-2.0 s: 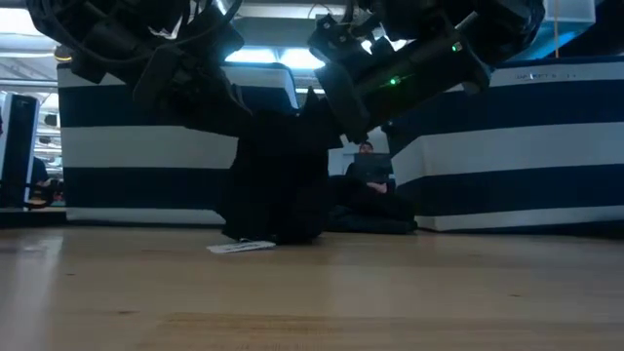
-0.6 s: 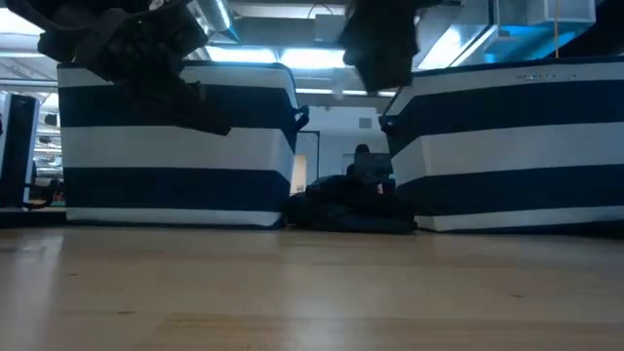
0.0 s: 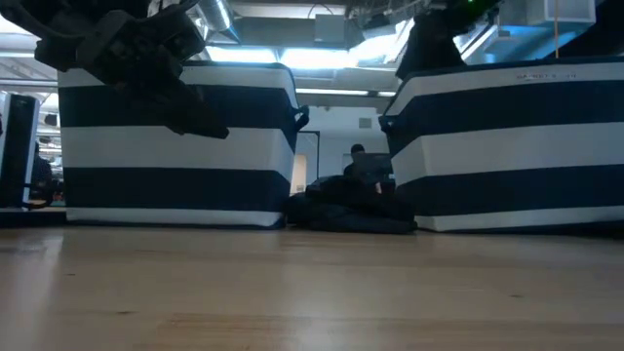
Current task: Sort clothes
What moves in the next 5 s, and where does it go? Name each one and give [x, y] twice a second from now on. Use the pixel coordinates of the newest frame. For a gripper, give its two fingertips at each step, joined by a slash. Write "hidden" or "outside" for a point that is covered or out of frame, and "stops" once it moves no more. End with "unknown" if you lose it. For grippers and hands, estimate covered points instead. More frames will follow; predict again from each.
black garment: [357, 198] [357, 198] [357, 198] [357, 198] [357, 198] [357, 198] [357, 198] [357, 199] [356, 195] [354, 173] [360, 122]
dark blue garment: [347, 215] [347, 215] [347, 215] [347, 215] [347, 215] [347, 215] [347, 215] [347, 215] [346, 216] [334, 217] [320, 217]
robot's right gripper: [428, 35]/[432, 34] [439, 68]/[444, 67] [438, 72]/[455, 69] [451, 59]/[471, 61] [386, 18]/[396, 33] [335, 99]/[343, 99] [330, 162]/[334, 150] [329, 191]/[334, 181] [336, 206]/[337, 201] [326, 157]/[326, 156] [339, 84]/[339, 84]

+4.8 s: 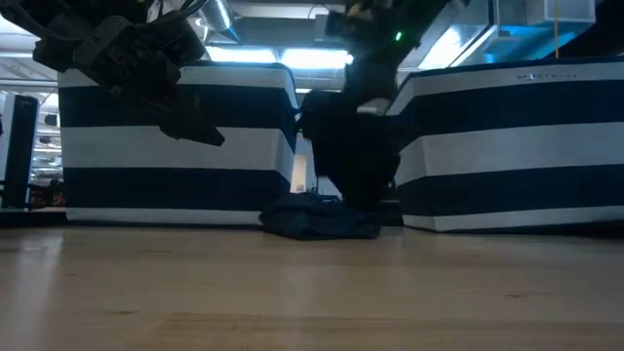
black garment: [353, 146] [371, 86] [401, 50] [421, 64] hidden hidden hidden hidden hidden hidden hidden
robot's right gripper: [332, 116]/[332, 115] [358, 38]/[358, 38] outside [428, 40]/[429, 40] [441, 94]/[442, 93] [444, 109]/[445, 109] [436, 111]/[452, 108] [434, 111]/[454, 107] [402, 60]/[420, 67] [365, 27]/[380, 40] [314, 77]/[325, 82]

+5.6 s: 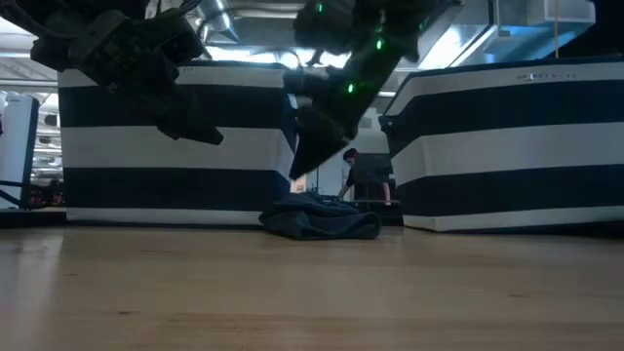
dark blue garment: [320, 217] [318, 217] [329, 217] [347, 212] [342, 163] [347, 97] [359, 39] [376, 12] hidden hidden hidden
robot's right gripper: [292, 168]/[305, 164] [298, 229]/[317, 220] [308, 246]/[313, 243] [326, 223]/[327, 221] [323, 148]/[325, 148] [337, 78]/[339, 78] [346, 7]/[348, 7] [387, 16]/[389, 15] [428, 81]/[431, 80] [444, 124]/[447, 123] [443, 132]/[453, 127]

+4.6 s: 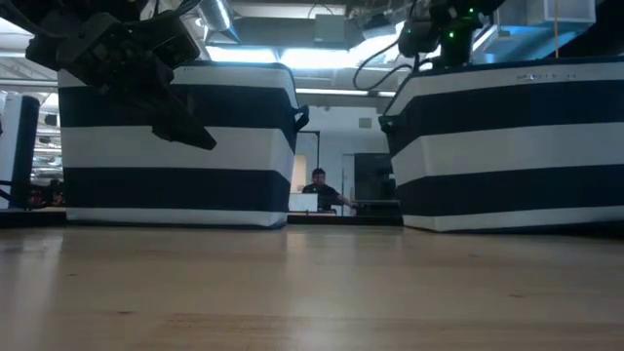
robot's left gripper: [214, 145]/[201, 133] [215, 144]/[201, 132] [222, 101]/[208, 86] [201, 79]/[186, 63] [174, 89]/[166, 81] [160, 89]/[154, 84] [160, 83]/[154, 78] [160, 84]/[154, 78] [161, 82]/[155, 76] [158, 94]/[153, 89] [158, 89]/[154, 85]
robot's right gripper: [447, 129]/[449, 128] [442, 126]/[455, 120] [404, 45]/[416, 48] outside outside/[388, 10] [458, 8]/[447, 28] [490, 42]/[490, 42] [522, 52]/[521, 53] [544, 41]/[544, 41] [535, 60]/[534, 61] [535, 61]/[534, 62]

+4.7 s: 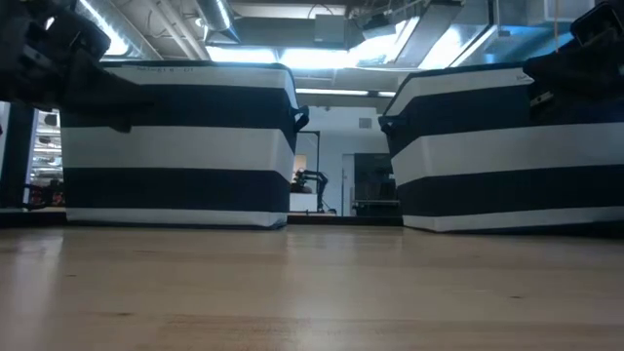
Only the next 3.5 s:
robot's left gripper: [160, 101]/[155, 98] [157, 83]/[152, 79] stops

